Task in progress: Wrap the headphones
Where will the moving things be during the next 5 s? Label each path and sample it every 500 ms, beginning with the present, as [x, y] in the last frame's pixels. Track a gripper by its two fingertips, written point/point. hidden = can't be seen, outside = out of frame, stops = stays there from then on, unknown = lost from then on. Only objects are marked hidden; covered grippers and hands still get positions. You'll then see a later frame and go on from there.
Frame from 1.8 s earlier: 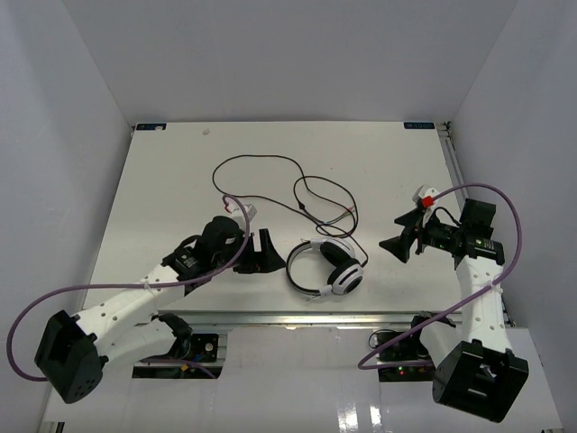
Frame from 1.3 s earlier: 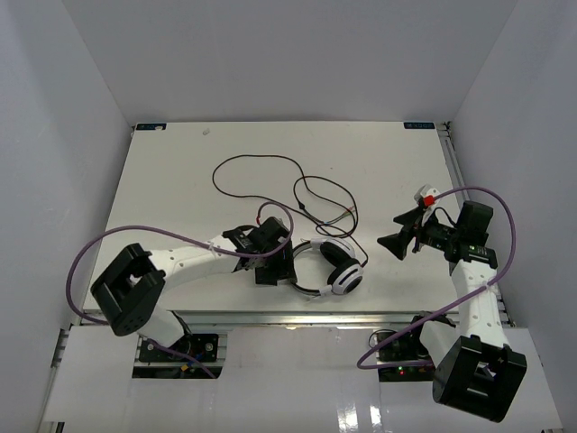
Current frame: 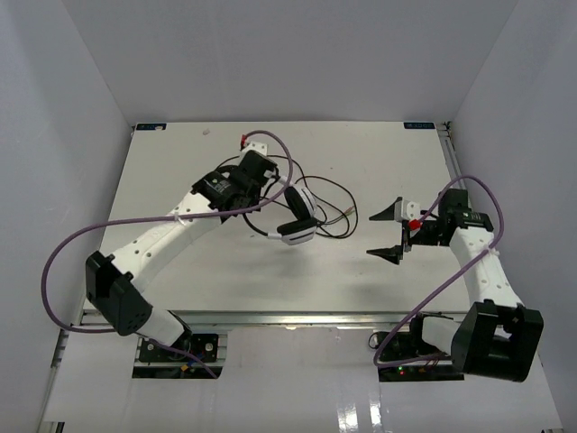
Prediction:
white and black headphones: [285, 212] [283, 203] [283, 199] [287, 194] [294, 191] [297, 174] [288, 138] [283, 121] [286, 136] [288, 169] [288, 196]
robot's left gripper: [244, 200]/[244, 200] [242, 183]/[243, 183] [239, 187]/[239, 187] [241, 188]/[241, 188] [253, 202]/[253, 202] [259, 183]/[259, 183] [260, 164]/[260, 164] [255, 146]/[255, 146] [245, 145]/[245, 144] [250, 174]/[250, 174] [249, 184]/[250, 184]
robot's right gripper: [365, 250]/[368, 219] [333, 223]/[330, 190] [318, 232]/[315, 213] [317, 237]/[315, 223] [319, 226]/[319, 226] [317, 237]/[316, 233] [308, 253]/[302, 237] [297, 250]/[294, 240] [299, 225]/[299, 224] [329, 191]/[329, 190] [331, 178]/[331, 177]

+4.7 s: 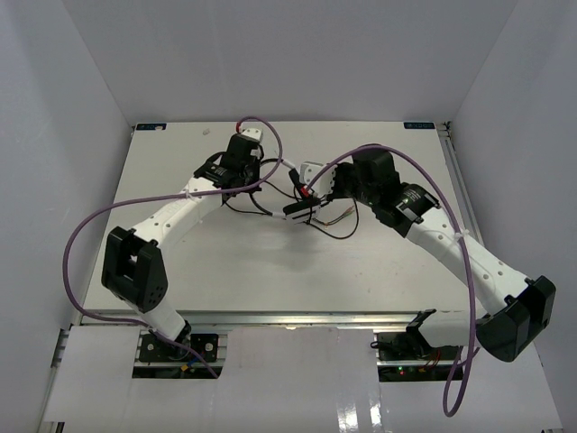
white and black headphones: [288, 191] [288, 199] [304, 203] [310, 213] [311, 216] [313, 216] [320, 183] [325, 163] [325, 155] [325, 134] [310, 101]
robot's left gripper: [252, 183]/[252, 183] [255, 186]/[255, 186] [274, 193]/[274, 193] [282, 204]/[282, 204] [278, 204]/[279, 205] [283, 199]/[283, 199] [289, 170]/[289, 170] [290, 150]/[290, 150] [289, 150]/[289, 150] [289, 140]/[289, 140] [271, 112]/[271, 112]
robot's right gripper: [333, 170]/[333, 170] [321, 183]/[321, 183] [317, 186]/[317, 186] [327, 175]/[327, 175] [327, 183]/[327, 183] [321, 191]/[322, 185] [313, 212]/[311, 192] [311, 207]/[314, 184] [301, 197]/[309, 174] [286, 192]/[288, 182] [286, 210]/[286, 210]

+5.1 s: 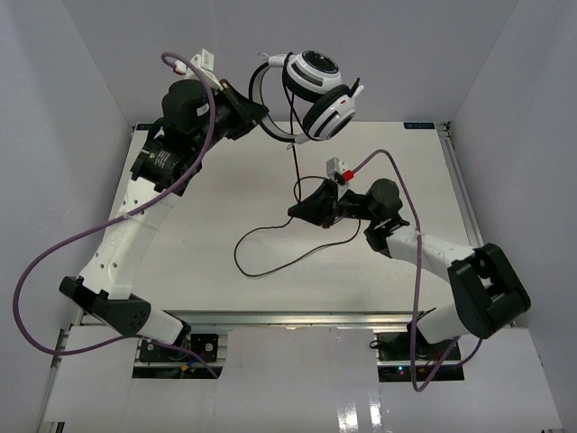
white and black headphones: [307, 97] [278, 137] [277, 144] [273, 148] [278, 178] [284, 199] [291, 215] [301, 220] [312, 205] [321, 168] [325, 149]
black headphone cable: [302, 204] [316, 222] [318, 222] [318, 222] [322, 231] [324, 235] [325, 238] [325, 235] [331, 233] [333, 219] [333, 209]
robot's left gripper: [265, 109]/[266, 109] [233, 143]/[234, 142] [231, 144]/[232, 144] [225, 145]/[226, 145] [243, 170]/[244, 170] [241, 190]/[242, 190] [262, 202]/[262, 202] [267, 198]/[268, 198] [279, 185]/[280, 186] [281, 146]/[281, 146] [282, 137]/[282, 137]
robot's right gripper: [287, 210]/[287, 210] [314, 193]/[314, 193] [316, 204]/[316, 204] [315, 201]/[315, 201] [302, 187]/[302, 186] [310, 193]/[310, 192] [306, 189]/[306, 189] [314, 187]/[316, 182] [307, 202]/[310, 182] [306, 224]/[305, 207] [301, 239]/[299, 220]

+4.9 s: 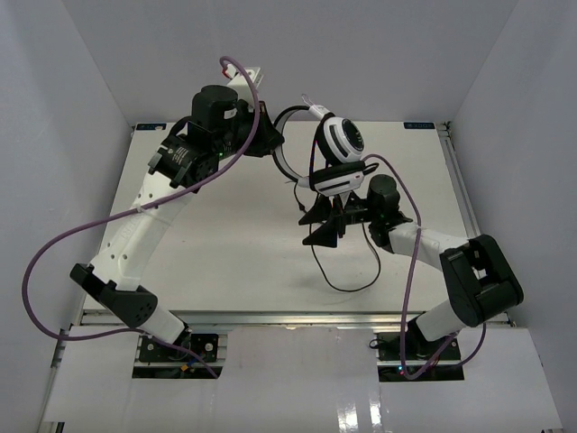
white and black headphones: [325, 151] [325, 148] [325, 147] [324, 141] [321, 120] [291, 105] [275, 176] [280, 202] [301, 201] [318, 163] [304, 97]
black headphone cable: [333, 210] [333, 207] [333, 204] [333, 199] [329, 186] [313, 171] [312, 196] [314, 203] [321, 202] [318, 179] [312, 143]
robot's left gripper: [282, 138]/[282, 138] [281, 136]/[282, 136] [280, 135]/[280, 135] [282, 134]/[283, 134] [273, 115]/[274, 115] [235, 100]/[235, 100] [236, 182]/[236, 182] [248, 196]/[248, 196] [265, 189]/[265, 189] [286, 142]/[287, 142] [258, 99]/[258, 99]
robot's right gripper: [302, 240]/[298, 222] [316, 208]/[330, 194] [315, 215]/[326, 193] [294, 211]/[299, 192] [295, 249]/[294, 245] [300, 244]/[300, 244] [322, 176]/[322, 175] [321, 156]/[321, 156] [314, 175]/[314, 175] [305, 205]/[305, 203] [304, 224]/[303, 223]

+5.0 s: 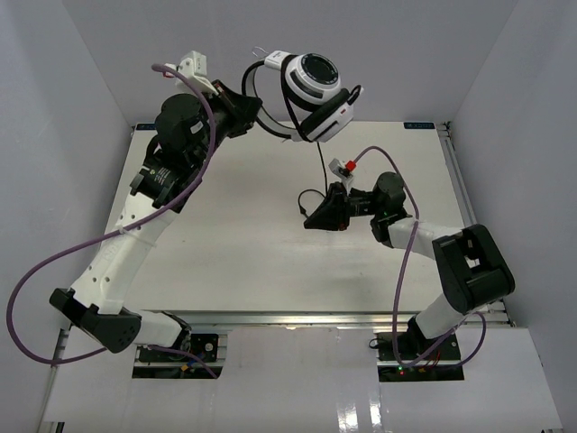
white and black headphones: [304, 97] [272, 100] [285, 186] [298, 206] [309, 179] [311, 131] [292, 95] [283, 160] [294, 209] [307, 211] [317, 184]
black headphone cable: [312, 143] [295, 151] [313, 207] [328, 217] [324, 193] [308, 156] [297, 135] [299, 177] [305, 211] [310, 208] [311, 187]
robot's left gripper: [258, 99]/[258, 99] [227, 114]/[227, 114] [251, 193]/[251, 193] [264, 194]/[265, 195] [280, 147]/[280, 147] [277, 108]/[278, 108] [245, 89]/[246, 89] [240, 155]/[240, 155] [266, 197]/[267, 197] [274, 187]/[274, 187] [287, 154]/[287, 154]
robot's right gripper: [304, 224]/[303, 223] [295, 215]/[295, 214] [315, 171]/[315, 171] [324, 168]/[325, 167] [311, 197]/[312, 193] [302, 217]/[301, 211] [306, 235]/[306, 235] [308, 203]/[308, 202] [326, 179]/[326, 179] [322, 193]/[322, 190] [308, 211]/[307, 207]

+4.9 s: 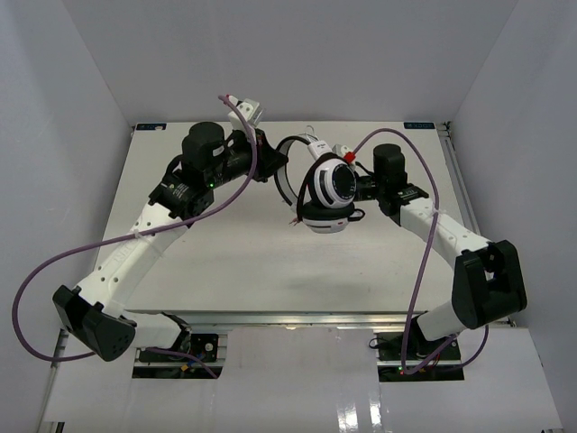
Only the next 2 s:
white and black headphones: [319, 185] [304, 177] [297, 186] [301, 190] [305, 189]
black headphone cable: [312, 188] [303, 185] [300, 196] [305, 197] [309, 196]
robot's left gripper: [287, 157]/[287, 157] [265, 156]/[265, 156] [262, 205]/[263, 204] [272, 212]/[272, 212] [263, 213]/[285, 198]
robot's right gripper: [308, 209]/[308, 204] [312, 218]/[312, 218] [311, 231]/[311, 231] [314, 232]/[315, 232] [328, 224]/[339, 220]

